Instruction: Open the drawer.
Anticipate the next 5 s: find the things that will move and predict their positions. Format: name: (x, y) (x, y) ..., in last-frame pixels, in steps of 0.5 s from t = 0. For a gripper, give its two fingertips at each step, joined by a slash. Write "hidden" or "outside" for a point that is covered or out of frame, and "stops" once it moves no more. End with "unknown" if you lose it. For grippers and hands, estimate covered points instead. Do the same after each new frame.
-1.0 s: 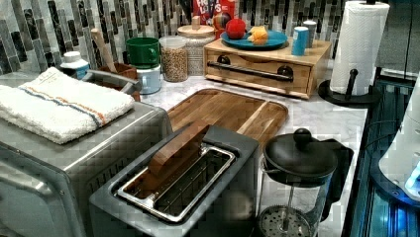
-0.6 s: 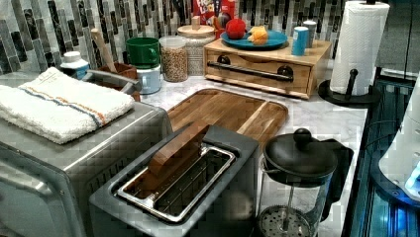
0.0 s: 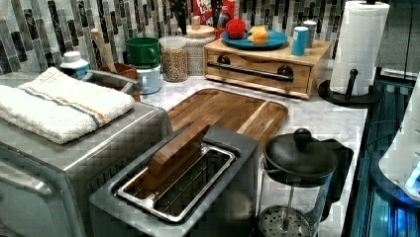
wooden drawer with black handle: (262, 67) (262, 67) (262, 67) (262, 67) (262, 67) (262, 67) (262, 67) (262, 68) (258, 71) (250, 80) (247, 82)
robot gripper: (184, 35)/(217, 28) (206, 50)/(228, 40) (216, 52)/(236, 42) (226, 55)/(244, 45) (225, 68)/(241, 57) (231, 82)/(245, 71) (237, 89)/(251, 78) (232, 89)/(248, 80) (219, 94)/(237, 84) (206, 106)/(225, 94) (201, 109)/(222, 98)

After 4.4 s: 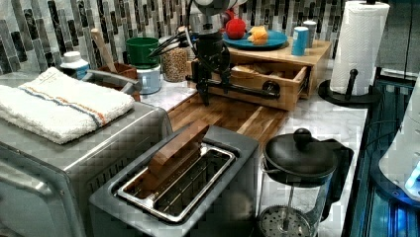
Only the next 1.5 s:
wooden drawer with black handle: (250, 79) (248, 82) (245, 84) (243, 87)
robot gripper: (207, 105)/(226, 94) (202, 109)/(222, 97) (198, 112)/(219, 100) (193, 115)/(216, 103)

